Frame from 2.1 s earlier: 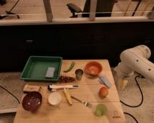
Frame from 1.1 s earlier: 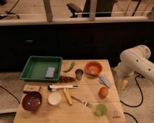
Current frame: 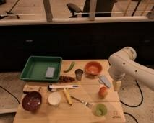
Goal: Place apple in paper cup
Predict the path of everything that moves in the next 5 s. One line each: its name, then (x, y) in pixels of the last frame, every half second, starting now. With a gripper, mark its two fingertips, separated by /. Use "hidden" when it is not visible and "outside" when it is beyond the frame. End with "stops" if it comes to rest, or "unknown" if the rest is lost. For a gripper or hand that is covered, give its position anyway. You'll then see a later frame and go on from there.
robot's right gripper: (116, 90)/(110, 74) (115, 93)/(107, 76) (115, 94)/(106, 78) (114, 96)/(105, 80) (114, 99)/(105, 83) (113, 99)/(104, 84) (113, 99)/(103, 85) (112, 99)/(101, 85) (112, 99)/(101, 85) stops

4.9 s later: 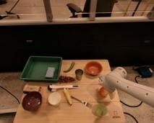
red apple: (103, 92) (103, 92) (103, 92) (104, 92) (104, 92) (105, 92) (104, 91) (103, 91) (100, 90) (98, 90) (96, 89)
robot's right gripper: (111, 98)/(100, 85) (112, 98)/(100, 85) (112, 98)/(101, 86) (112, 98)/(102, 86) (110, 96)/(104, 89) (108, 91)/(107, 90) (107, 90)/(106, 89) (105, 90)/(104, 89) (103, 89)/(102, 88) (101, 88)/(100, 87) (98, 87)/(97, 87)

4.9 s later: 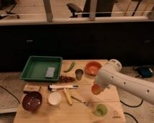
red apple: (96, 89) (94, 89) (92, 89) (90, 89) (88, 89) (86, 90) (84, 90) (81, 92) (78, 93) (75, 94) (73, 95)
robot's right gripper: (98, 87)/(97, 87) (95, 87)/(94, 87) (93, 87)/(92, 86) (92, 87)/(91, 86) (89, 87)/(87, 86) (88, 88)/(85, 86) (85, 88)/(83, 87) (83, 89)/(81, 89) (80, 91)/(79, 90) (77, 92)/(76, 91) (74, 93)/(73, 92)

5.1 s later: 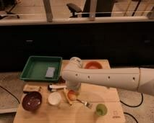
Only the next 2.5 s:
red apple: (72, 95) (70, 95) (67, 96) (63, 96) (59, 96) (57, 96)
robot's right gripper: (73, 93)/(72, 93) (71, 93)/(70, 93) (67, 93)/(66, 93) (64, 94)/(63, 93) (60, 94)/(59, 93) (58, 94)/(57, 93)

